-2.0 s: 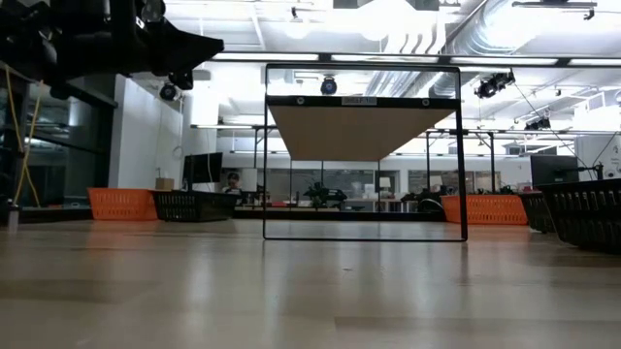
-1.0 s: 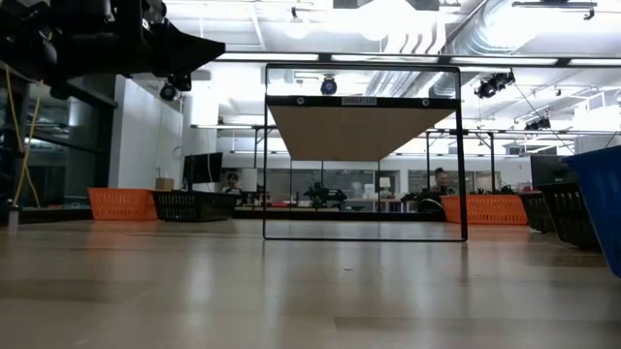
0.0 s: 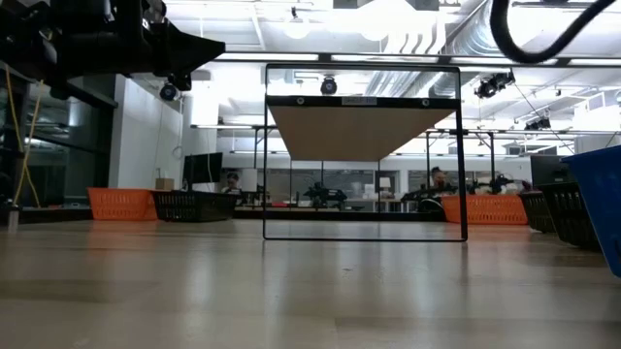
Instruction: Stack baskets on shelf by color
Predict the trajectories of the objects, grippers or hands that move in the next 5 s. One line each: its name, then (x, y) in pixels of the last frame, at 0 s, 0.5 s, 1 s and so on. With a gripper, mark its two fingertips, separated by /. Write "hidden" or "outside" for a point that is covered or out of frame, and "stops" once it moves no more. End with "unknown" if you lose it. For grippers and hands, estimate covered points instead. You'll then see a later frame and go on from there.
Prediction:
blue plastic basket: (613, 206) hidden hidden hidden (336, 86) (337, 88) (334, 97) (332, 98) hidden hidden hidden
robot's left gripper: (224, 48)/(224, 48) (224, 49)/(224, 49) (224, 48)/(224, 48) (224, 48)/(224, 48) (224, 51)/(224, 51) (226, 52)/(226, 52) (227, 56)/(227, 56) (227, 57)/(227, 57) (227, 64)/(227, 64) (227, 65)/(227, 65) (226, 79)/(226, 79)
robot's right gripper: outside outside outside (382, 14)/(382, 14) (355, 87)/(355, 87) (366, 87)/(366, 87) (366, 93)/(366, 93) (364, 93)/(364, 93) (359, 90)/(372, 93) (397, 71)/(412, 70) (429, 53)/(442, 52)

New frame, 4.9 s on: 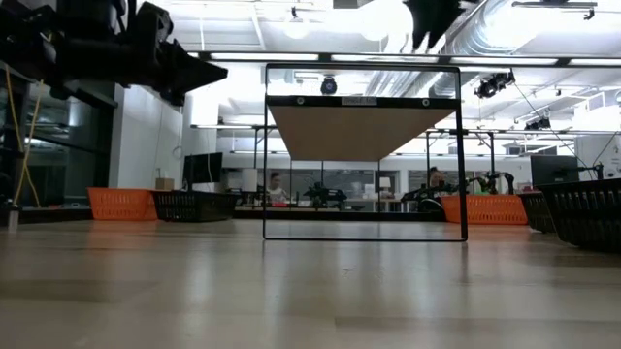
orange plastic basket: (485, 209) (485, 209) (485, 209) (485, 209) (485, 209) (481, 209) (466, 206) (465, 208) (464, 209) (459, 209) (458, 209)
robot's right gripper: (416, 49)/(429, 48) (468, 94)/(486, 95) (490, 159)/(511, 157) (503, 191)/(523, 188) (515, 194)/(529, 190) (513, 201)/(527, 196) (495, 202)/(509, 199) (494, 195)/(508, 193) (497, 201)/(512, 198) (485, 204)/(499, 203) (477, 201)/(490, 201)

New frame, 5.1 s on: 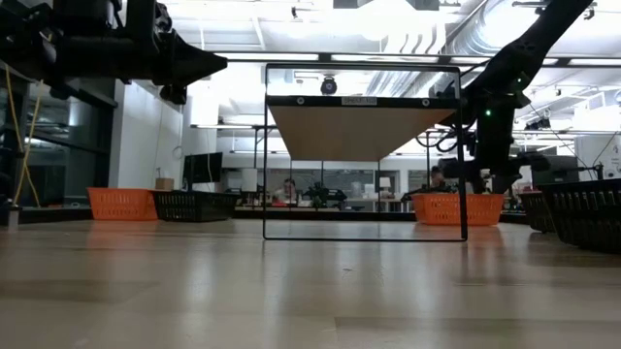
orange plastic basket: (458, 209) (456, 142) (454, 75) (424, 71) (389, 81) (353, 92) (345, 94) stops
robot's left gripper: (227, 63)/(227, 63) (226, 62)/(226, 62) (226, 58)/(226, 58) (226, 57)/(226, 57) (226, 53)/(226, 53) (226, 52)/(226, 52) (226, 56)/(226, 56) (227, 61)/(227, 61) (230, 83)/(230, 81) (147, 147)/(150, 149) (125, 181)/(130, 189)
robot's right gripper: (479, 202)/(492, 201) (508, 171)/(508, 171) (492, 74)/(492, 74) (433, 54)/(433, 54) (396, 87)/(396, 87) (380, 93)/(389, 98) (398, 73)/(416, 76) (469, 105)/(482, 106) (433, 79)/(440, 87) (429, 70)/(432, 79) (429, 68)/(431, 77)

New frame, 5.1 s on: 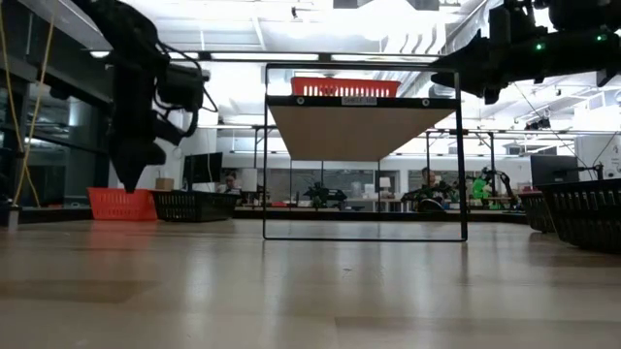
orange plastic basket: (124, 204) (124, 204) (126, 160) (199, 75) (264, 40) (312, 44) (351, 50) (353, 64) (351, 87) stops
robot's left gripper: (123, 183)/(128, 191) (119, 197)/(119, 203) (123, 164)/(123, 165) (185, 73)/(185, 73) (250, 41)/(250, 41) (299, 56)/(299, 56) (304, 65)/(303, 65) (307, 61)/(301, 66) (298, 47)/(287, 61) (262, 13)/(262, 13) (238, 40)/(238, 40)
robot's right gripper: (429, 68)/(431, 77) (429, 67)/(431, 76) (429, 66)/(431, 76) (429, 66)/(431, 76) (429, 68)/(431, 77) (429, 76)/(431, 84) (429, 78)/(431, 86) (429, 78)/(431, 86) (428, 67)/(431, 76) (430, 57)/(429, 66) (422, 52)/(422, 52)

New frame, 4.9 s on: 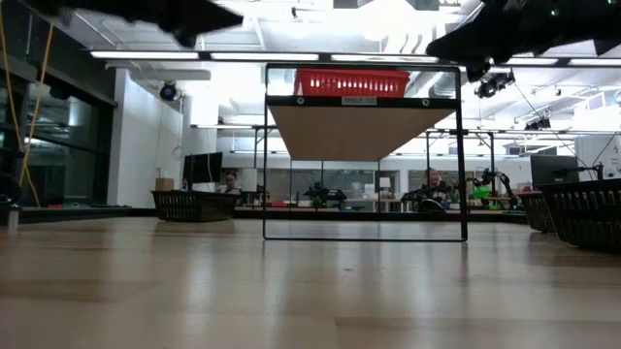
robot's left gripper: (242, 20)/(242, 20) (266, 69)/(266, 69) (312, 82)/(312, 82) (311, 101)/(311, 101) (311, 101)/(311, 101) (310, 100)/(310, 100) (307, 97)/(307, 97) (269, 60)/(269, 60) (214, 41)/(214, 40) (213, 32)/(213, 32) (213, 32)/(213, 32)
robot's right gripper: (426, 50)/(426, 51) (408, 73)/(407, 73) (406, 74)/(406, 74) (403, 80)/(403, 80) (394, 98)/(394, 98) (389, 96)/(389, 96) (393, 107)/(393, 107) (421, 108)/(421, 108) (445, 84)/(445, 88) outside outside

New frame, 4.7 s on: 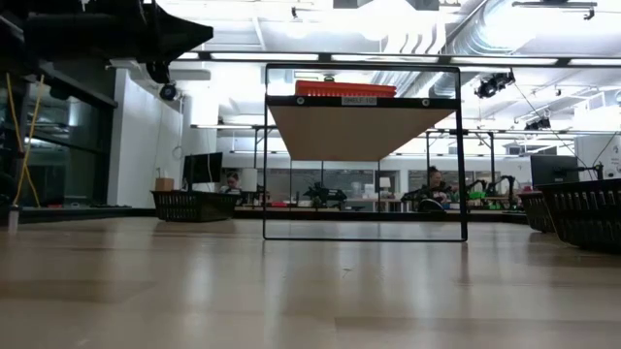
orange plastic basket: hidden hidden hidden hidden hidden hidden hidden hidden (342, 59) (343, 74) (346, 87)
robot's right gripper: outside outside outside outside outside outside (397, 40)/(397, 40) (378, 57)/(378, 57) (387, 66)/(387, 66) (382, 60)/(386, 64) (387, 37)/(395, 47)

